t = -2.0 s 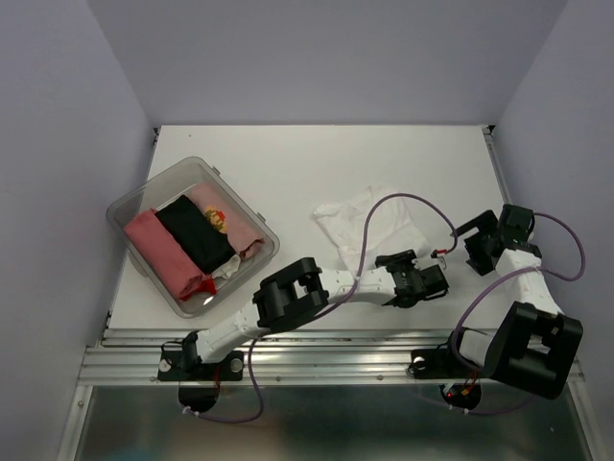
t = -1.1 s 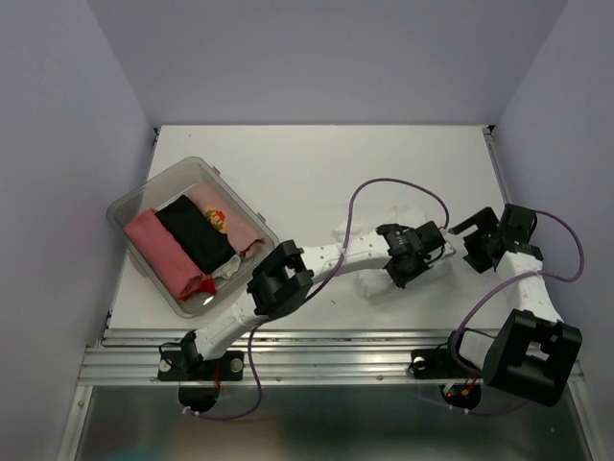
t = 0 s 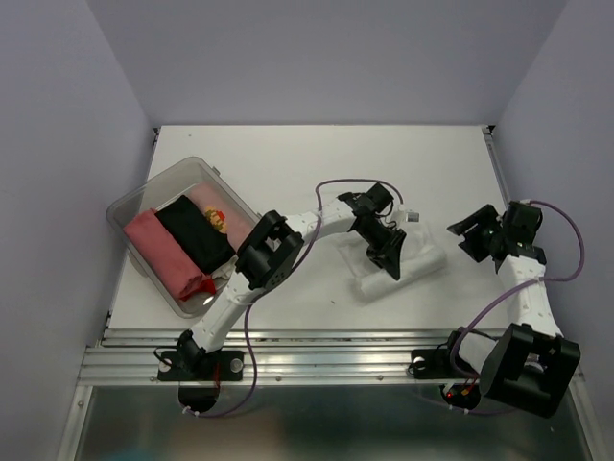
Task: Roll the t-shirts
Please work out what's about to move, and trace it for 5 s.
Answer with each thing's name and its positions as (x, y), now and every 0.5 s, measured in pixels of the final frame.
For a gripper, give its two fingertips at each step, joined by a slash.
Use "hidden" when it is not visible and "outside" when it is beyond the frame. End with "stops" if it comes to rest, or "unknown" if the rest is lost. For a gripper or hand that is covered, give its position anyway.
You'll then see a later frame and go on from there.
white t-shirt: (393, 260) (390, 259) (388, 258) (388, 256) (387, 252) (386, 250) (392, 248) stops
robot's left gripper: (397, 278)/(399, 279) (394, 276)/(396, 276) (390, 272)/(392, 273) (391, 270)/(393, 270) (391, 265)/(393, 266) (387, 262)/(393, 262) (372, 240)/(381, 243) (377, 241)/(377, 241) (368, 260)/(368, 260) stops
robot's right gripper: (448, 228)/(458, 241) (427, 249)/(427, 249) (422, 261)/(422, 261) (424, 253)/(424, 253) (420, 241)/(420, 241) (420, 237)/(420, 237) (419, 230)/(419, 230) (420, 232)/(420, 232) (420, 231)/(420, 231) (428, 219)/(428, 219) (420, 244)/(420, 244)

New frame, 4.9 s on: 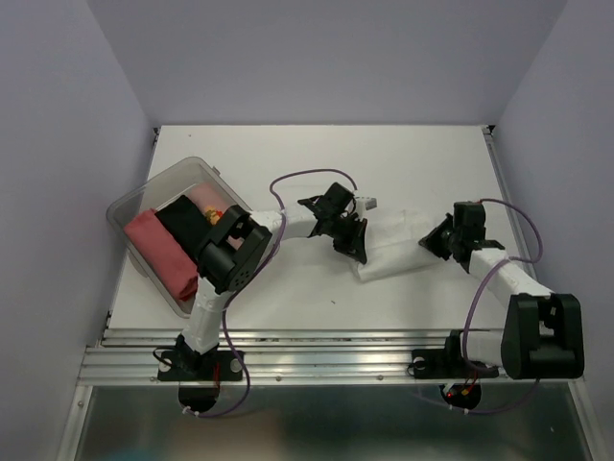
white t-shirt: (395, 248) (394, 254) (391, 261) (391, 262) (390, 263) (390, 264) (390, 264) (386, 262) (386, 262) (380, 261) (378, 262)
robot's left gripper: (366, 262)/(366, 262) (361, 275)/(361, 275) (365, 286)/(365, 286) (359, 258)/(359, 258) (355, 254)/(355, 254) (388, 260)/(403, 268) (386, 267)/(400, 280) (375, 266)/(389, 278) (383, 263)/(400, 275) (379, 265)/(396, 280) (378, 268)/(390, 280)
robot's right gripper: (422, 240)/(422, 240) (410, 238)/(410, 238) (407, 215)/(407, 215) (394, 245)/(394, 245) (392, 261)/(392, 261) (440, 247)/(448, 256) (439, 271)/(444, 279) (409, 266)/(412, 270) (423, 256)/(429, 270) (434, 254)/(441, 269) (434, 254)/(441, 270)

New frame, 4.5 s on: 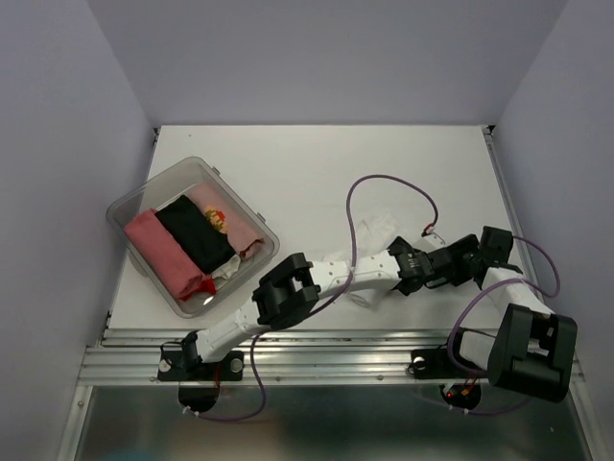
white t-shirt: (380, 261) (378, 262) (376, 262) (379, 266) (385, 272) (385, 273) (384, 273) stops
robot's left gripper: (380, 265)/(397, 280) (378, 268)/(391, 280) (382, 268)/(387, 272) (392, 278)/(397, 280) (392, 282)/(395, 283) (388, 281)/(391, 281) (384, 280)/(387, 280) (383, 280)/(386, 279) (380, 278)/(386, 277) (372, 269)/(382, 270) (362, 245)/(373, 249)
robot's right gripper: (434, 254)/(441, 269) (434, 254)/(441, 269) (434, 257)/(442, 273) (439, 240)/(448, 254) (436, 242)/(440, 245) (409, 262)/(409, 262) (407, 261)/(407, 261) (407, 263)/(407, 263) (405, 259)/(405, 259) (404, 257)/(404, 257) (403, 254)/(403, 254)

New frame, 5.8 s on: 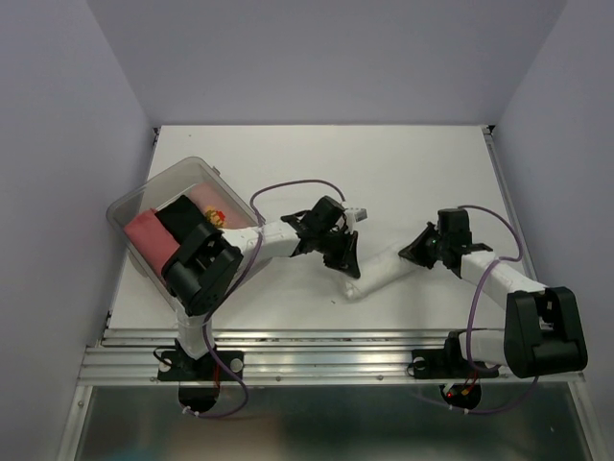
white t-shirt: (380, 272) (385, 270) (380, 266) (376, 261) (369, 259) (367, 261) (366, 262) (366, 259) (365, 257) (361, 254) (359, 251)
robot's left gripper: (359, 276)/(359, 276) (357, 283)/(357, 283) (357, 283)/(357, 283) (348, 270)/(348, 270) (334, 239)/(334, 239) (350, 235)/(350, 235) (351, 249)/(351, 249) (344, 213)/(346, 214) (312, 211)/(332, 213) (308, 212)/(326, 213) (308, 221)/(326, 222)
robot's right gripper: (401, 252)/(401, 252) (409, 238)/(409, 238) (416, 249)/(416, 249) (415, 253)/(415, 253) (412, 265)/(412, 265) (383, 245)/(383, 245) (381, 255)/(381, 255) (394, 235)/(411, 247) (393, 272)/(413, 293) (389, 266)/(405, 284) (392, 269)/(394, 272)

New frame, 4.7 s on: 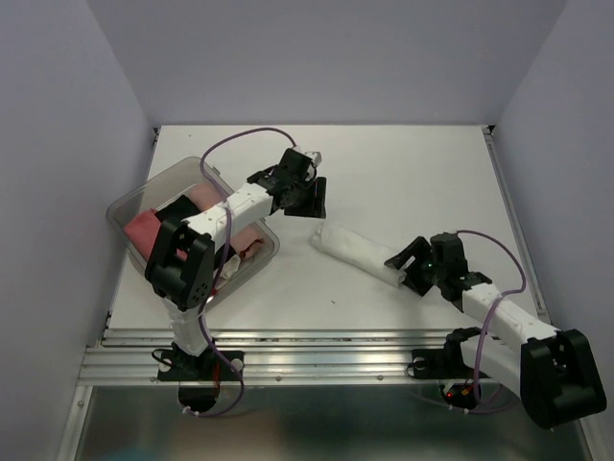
white t-shirt: (360, 253) (358, 251) (360, 250) (360, 250) (360, 250) (362, 251) (363, 248) (362, 241) (347, 222) (298, 203) (249, 201)
robot's left gripper: (307, 215)/(325, 216) (308, 220)/(329, 222) (308, 231)/(329, 229) (312, 235)/(333, 231) (316, 238)/(333, 234) (328, 238)/(328, 238) (332, 230)/(332, 230) (329, 223)/(331, 222) (318, 202)/(320, 202) (267, 178)/(270, 177) (213, 174)/(215, 173)
robot's right gripper: (388, 263)/(402, 279) (393, 268)/(394, 269) (394, 266)/(395, 267) (394, 266)/(395, 267) (394, 266)/(395, 267) (394, 265)/(396, 267) (398, 267)/(400, 268) (396, 262)/(397, 263) (383, 247)/(384, 248) (323, 234)/(324, 234) (277, 222)/(278, 223)

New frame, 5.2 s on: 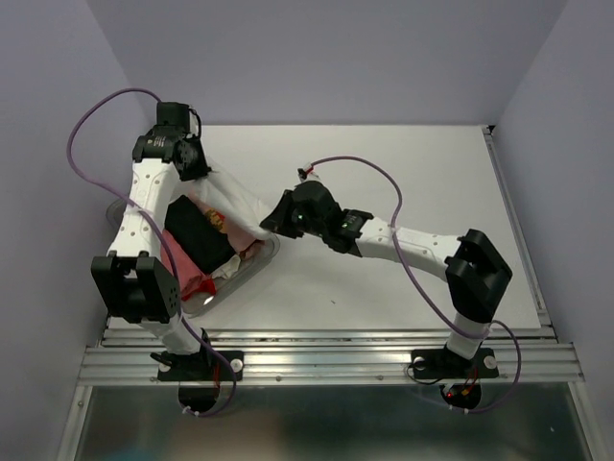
white t-shirt: (231, 203) (225, 206) (219, 210) stops
robot's left gripper: (200, 175)/(202, 174) (189, 179)/(191, 178) (193, 187)/(195, 187) (194, 190)/(196, 190) (197, 189)/(200, 189) (201, 184)/(204, 184) (197, 187)/(202, 186) (175, 167)/(196, 162) (175, 147)/(195, 142) (199, 165)/(199, 165) (202, 182)/(202, 182)
robot's right gripper: (261, 226)/(263, 226) (244, 228)/(245, 228) (240, 234)/(242, 235) (238, 239)/(239, 240) (238, 238)/(240, 238) (239, 237)/(241, 237) (239, 237)/(240, 237) (223, 246)/(244, 249) (242, 248)/(255, 250) (236, 215)/(236, 215) (237, 243)/(237, 243)

